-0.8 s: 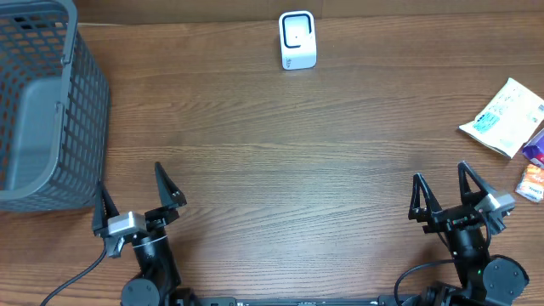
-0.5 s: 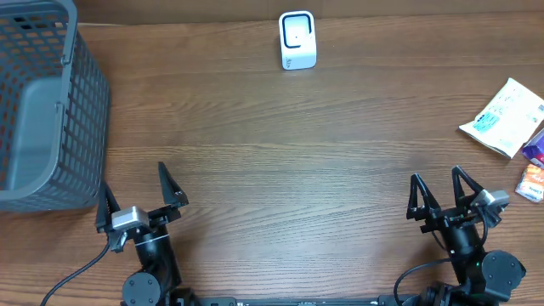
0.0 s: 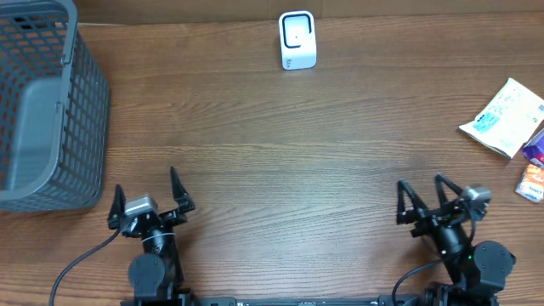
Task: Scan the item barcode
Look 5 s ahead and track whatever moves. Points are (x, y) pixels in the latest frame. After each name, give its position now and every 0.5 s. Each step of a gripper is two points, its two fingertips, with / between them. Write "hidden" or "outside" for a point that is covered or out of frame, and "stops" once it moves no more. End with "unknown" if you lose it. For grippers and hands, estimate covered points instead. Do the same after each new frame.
robot's left gripper: (124, 185)/(170, 171) (129, 189)/(174, 175) (129, 189)/(174, 175) (129, 189)/(174, 175) (129, 189)/(174, 175) (130, 188)/(176, 176) (134, 185)/(181, 176) stops
robot's right gripper: (396, 183)/(431, 175) (372, 193)/(405, 174) (396, 173)/(433, 172) stops

